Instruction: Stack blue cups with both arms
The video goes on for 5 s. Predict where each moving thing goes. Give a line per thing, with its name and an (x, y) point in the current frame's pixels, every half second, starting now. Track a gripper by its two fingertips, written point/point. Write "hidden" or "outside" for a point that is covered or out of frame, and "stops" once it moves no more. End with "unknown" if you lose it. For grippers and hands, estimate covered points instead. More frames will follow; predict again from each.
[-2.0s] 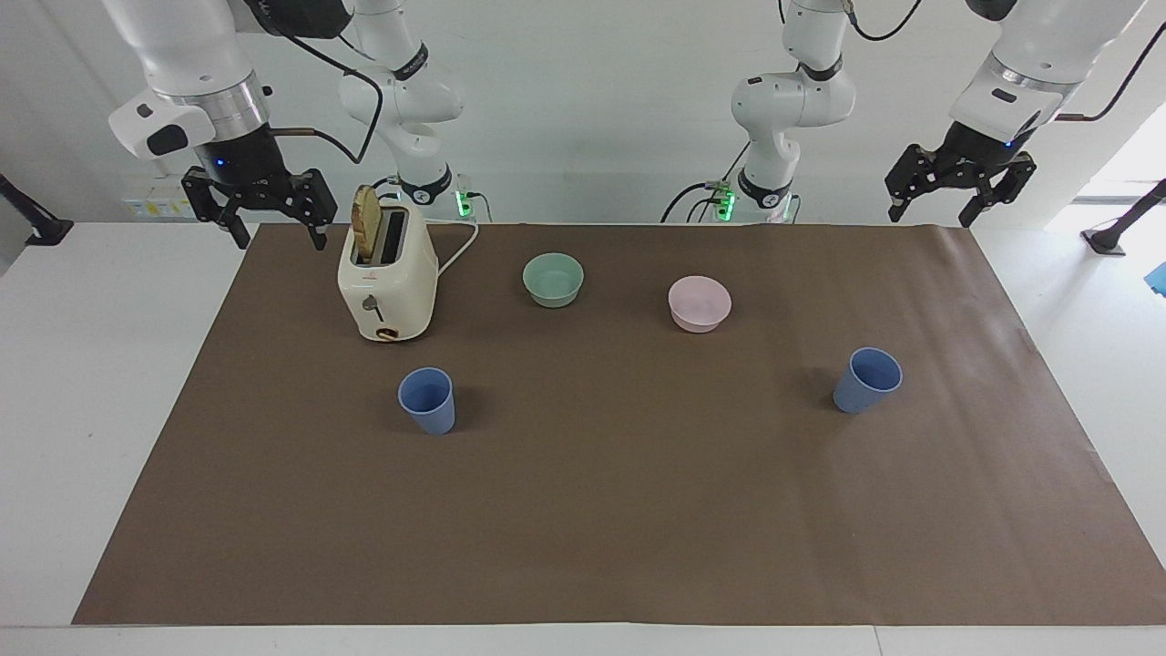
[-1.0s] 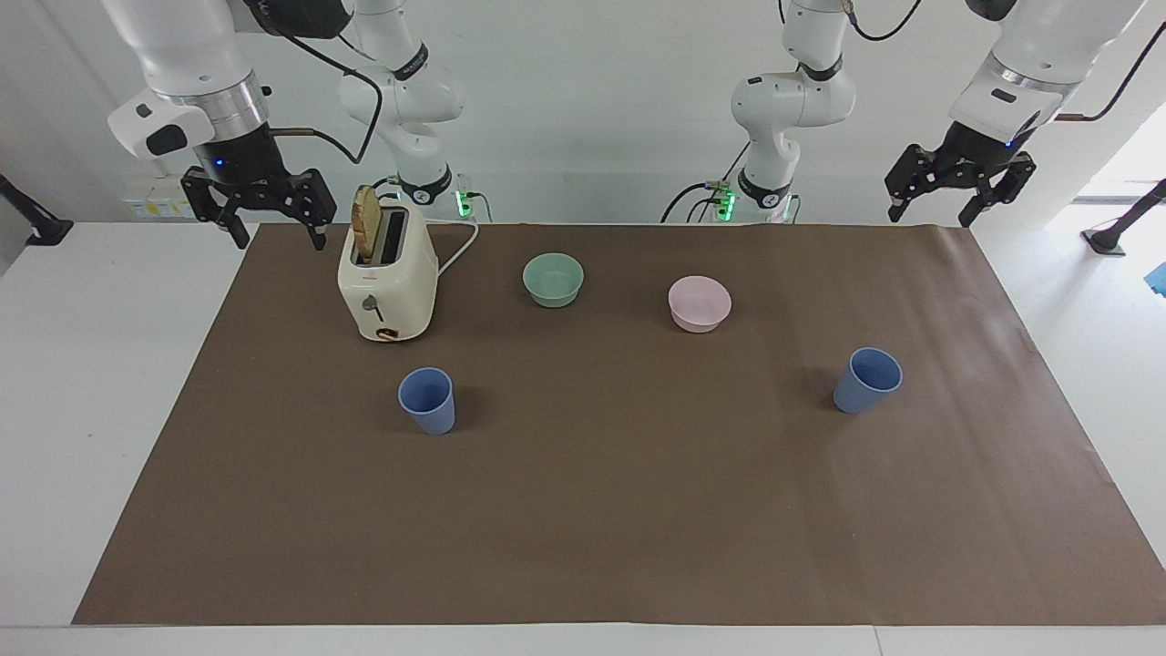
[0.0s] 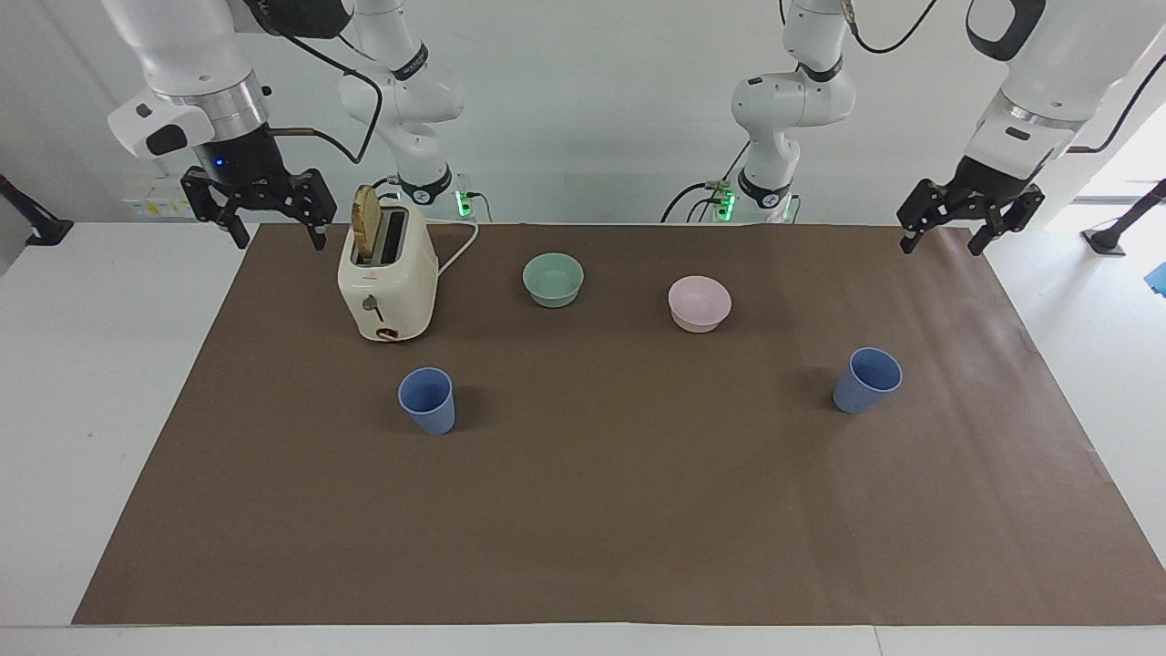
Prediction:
blue cup: (867, 379) (867, 379) (867, 379) (867, 379) (867, 378) (864, 371) (822, 372) (665, 384) (628, 383) stops
robot's left gripper: (913, 253)/(976, 253) (922, 337)/(971, 324) (895, 377)/(936, 361) (884, 381)/(914, 368) (901, 381)/(903, 380) (858, 357)/(860, 356) (715, 357)/(717, 356) (655, 380)/(657, 380) (645, 376)/(648, 375) (642, 381)/(664, 373) (734, 361)/(786, 347)

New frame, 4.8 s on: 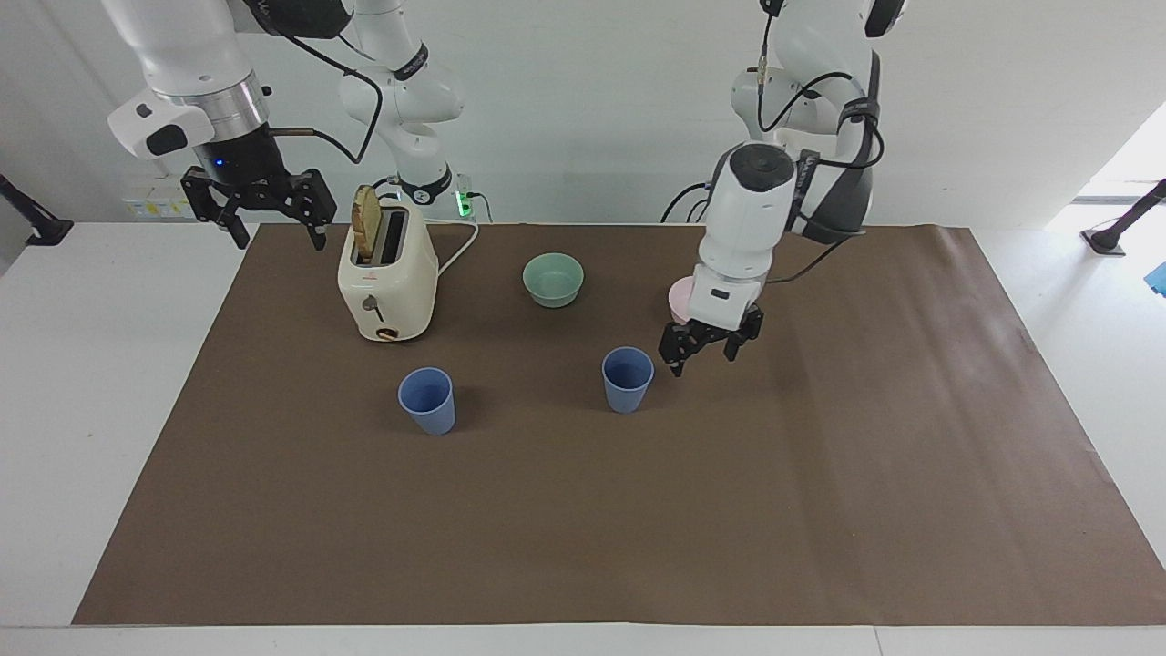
blue cup: (426, 399) (426, 399) (426, 399) (426, 399) (426, 399) (428, 401) (432, 406) (441, 411) (453, 399) (580, 343) (620, 338)
robot's left gripper: (679, 375)/(727, 361) (792, 334)/(849, 326) (858, 292)/(921, 292) (890, 231)/(956, 233) (891, 215)/(959, 217) stops
robot's right gripper: (247, 244)/(318, 245) (251, 245)/(322, 245) (284, 290)/(349, 288) (324, 370)/(384, 367) (357, 401)/(414, 398) (375, 418)/(427, 415) (406, 420)/(416, 419) (419, 409)/(421, 409) (485, 371)/(488, 371) (566, 338)/(570, 338) (594, 339)/(597, 339)

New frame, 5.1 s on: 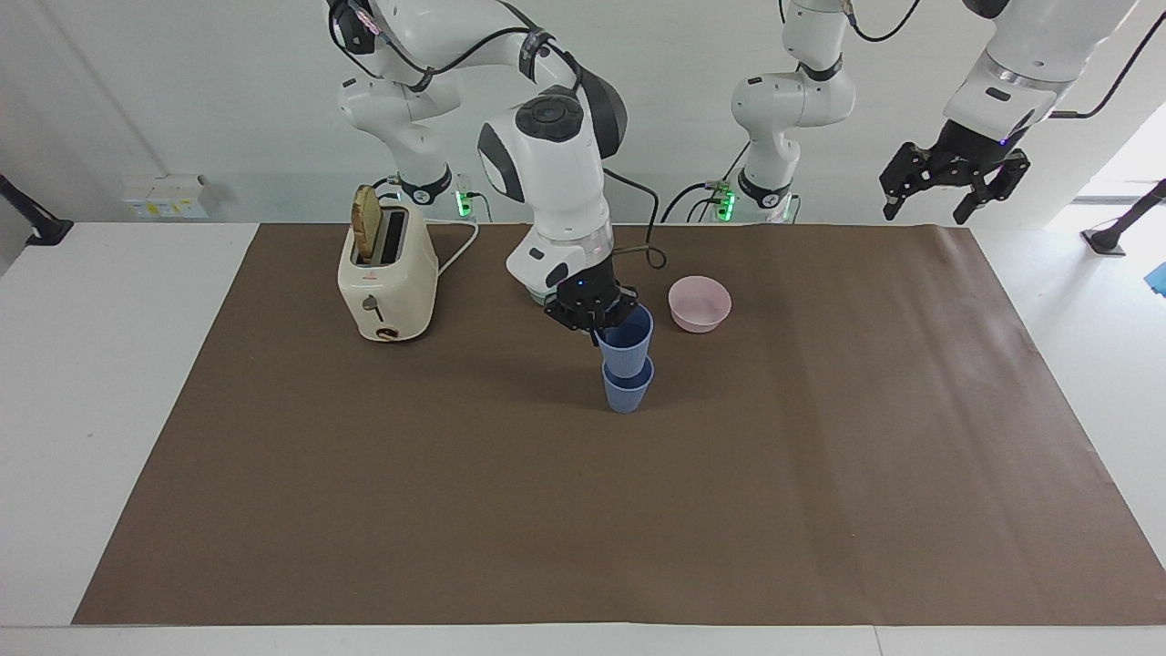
blue cup: (623, 339) (627, 348) (628, 352) (630, 356) (629, 362) (627, 366) stops
robot's right gripper: (597, 342)/(600, 342) (600, 351)/(603, 351) (604, 354)/(607, 354) (605, 358)/(607, 357) (604, 365)/(607, 365) (597, 367)/(611, 366) (580, 366)/(625, 364) (515, 347)/(574, 348) (404, 325)/(469, 325) (332, 277)/(401, 277) (296, 257)/(367, 258)

